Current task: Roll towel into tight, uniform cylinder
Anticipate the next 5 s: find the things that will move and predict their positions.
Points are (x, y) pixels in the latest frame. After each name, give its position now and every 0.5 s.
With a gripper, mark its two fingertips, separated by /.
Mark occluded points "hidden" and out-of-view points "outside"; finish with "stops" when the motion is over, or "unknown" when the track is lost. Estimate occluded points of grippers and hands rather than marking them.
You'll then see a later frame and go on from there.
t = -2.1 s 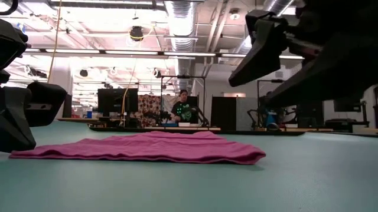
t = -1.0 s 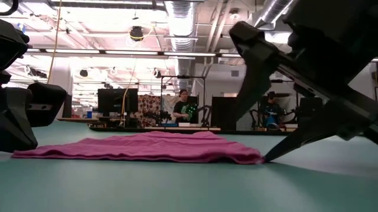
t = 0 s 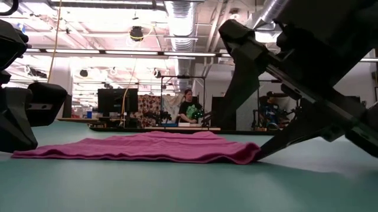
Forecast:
pink towel: (150, 147) (149, 147) (148, 147) (146, 147) (145, 147) (146, 147) (147, 148) (147, 148) (145, 148) (146, 145) (138, 140)
robot's left gripper: (25, 169)/(25, 169) (24, 170)/(24, 170) (34, 132)/(34, 132) (77, 123)/(77, 123) (67, 145)/(67, 145) (60, 149)/(60, 149) (42, 122)/(42, 122) (70, 129)/(70, 129) (55, 162)/(55, 162) (36, 175)/(36, 175) (24, 180)/(24, 180)
robot's right gripper: (244, 175)/(208, 134) (233, 180)/(214, 155) (230, 172)/(229, 170) (234, 173)/(234, 172) (234, 169)/(233, 168) (245, 170)/(245, 169) (236, 153)/(236, 152) (239, 154)/(239, 154) (235, 151)/(235, 151) (237, 142)/(237, 143) (235, 141)/(236, 141)

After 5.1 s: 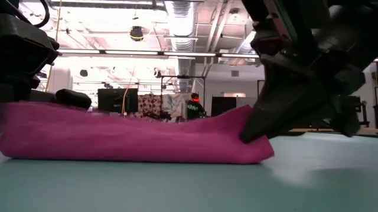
pink towel: (136, 139) (136, 137) (143, 141) (148, 144) (148, 144) (149, 145) (151, 147) (153, 148) stops
robot's left gripper: (22, 180)/(22, 180) (21, 175)/(21, 175) (26, 120)/(26, 120) (43, 90)/(43, 90) (47, 83)/(47, 83) (65, 132)/(65, 132) (55, 151)/(55, 151) (47, 158)/(47, 158) (47, 164)/(47, 164) (57, 166)/(57, 166) (57, 168)/(57, 168)
robot's right gripper: (242, 145)/(242, 146) (246, 149)/(247, 150) (251, 156)/(252, 157) (246, 156)/(247, 156) (248, 158)/(249, 158) (251, 160)/(252, 161) (250, 158)/(253, 160) (262, 149)/(269, 154) (266, 86)/(255, 81) (261, 135)/(239, 111) (271, 185)/(249, 150)

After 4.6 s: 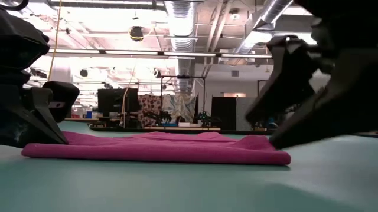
pink towel: (156, 148) (154, 148) (155, 148) (152, 147) (149, 147) (147, 146) (145, 145) (144, 142) (144, 138) stops
robot's left gripper: (57, 167)/(57, 167) (56, 169)/(56, 169) (55, 171)/(55, 171) (52, 172)/(52, 172) (52, 137)/(52, 137) (70, 134)/(70, 134) (55, 165)/(55, 165) (40, 155)/(40, 155) (13, 144)/(13, 144) (11, 71)/(11, 71) outside
robot's right gripper: (266, 155)/(242, 126) (274, 190)/(252, 155) outside/(257, 178) outside/(258, 205) (258, 211)/(257, 211) outside/(256, 211) (260, 183)/(260, 183) (250, 142)/(251, 143) (247, 152)/(248, 154) (239, 150)/(240, 151) (235, 147)/(236, 148)

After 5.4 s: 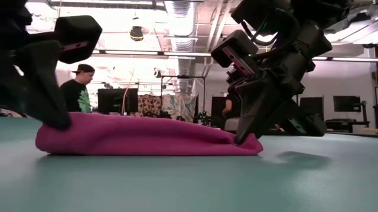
pink towel: (144, 136) (153, 139) (155, 139) (159, 137) (164, 137) (163, 137) (159, 138) (156, 139) (154, 141) (155, 141) (157, 142)
robot's left gripper: (68, 124)/(68, 124) (71, 134)/(71, 134) (64, 153)/(64, 153) (61, 157)/(61, 157) (58, 159)/(58, 159) (57, 162)/(57, 162) (56, 163)/(56, 163) (75, 95)/(75, 95) (95, 98)/(95, 98) (100, 138)/(100, 138) (87, 158)/(87, 158)
robot's right gripper: (234, 147)/(235, 148) (236, 148)/(237, 150) (231, 146)/(236, 152) (229, 138)/(237, 146) (237, 105)/(241, 110) (235, 115)/(235, 115) (220, 136)/(221, 136) (227, 152)/(227, 152) (225, 151)/(225, 151) (225, 151)/(225, 151) (225, 100)/(225, 101)

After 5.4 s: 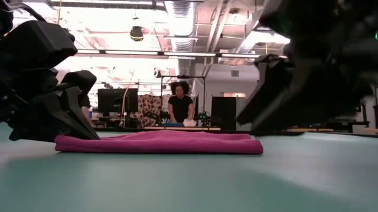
pink towel: (159, 143) (158, 143) (156, 143) (154, 142) (148, 139) (142, 137) (141, 135) (144, 133) stops
robot's left gripper: (85, 161)/(85, 161) (84, 168)/(84, 168) (82, 170)/(82, 170) (82, 170)/(82, 170) (74, 161)/(74, 161) (59, 167)/(59, 167) (24, 147)/(24, 147) (37, 81)/(37, 81) (35, 98)/(35, 98) (64, 130)/(64, 130) (82, 124)/(82, 124)
robot's right gripper: (247, 139)/(233, 125) (236, 169)/(225, 146) (248, 187)/(240, 167) (241, 189)/(238, 178) (238, 185)/(238, 184) (235, 129)/(236, 131) (229, 135)/(230, 137) (225, 129)/(226, 130) (221, 125)/(223, 126) (219, 123)/(220, 125) (216, 122)/(218, 123)

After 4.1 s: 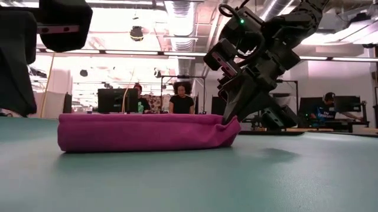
pink towel: (146, 132) (146, 131) (145, 131) (144, 130) (144, 131) (143, 131) (144, 131) (147, 131) (148, 132) (156, 136) (161, 137)
robot's left gripper: (36, 110)/(36, 110) (72, 125)/(72, 125) (85, 125)/(85, 125) (97, 106)/(97, 106) (85, 42)/(85, 42) (45, 112)/(45, 112) (83, 128)/(83, 128) (92, 138)/(92, 138) (105, 113)/(105, 113) (104, 134)/(104, 134) (106, 143)/(106, 143)
robot's right gripper: (220, 125)/(221, 127) (219, 123)/(220, 125) (216, 122)/(218, 123) (217, 122)/(218, 123) (216, 122)/(217, 123) (214, 123)/(215, 125) (213, 121)/(214, 123) (212, 121)/(214, 123) (211, 120)/(212, 122) (217, 131)/(219, 132) (212, 132)/(219, 139)

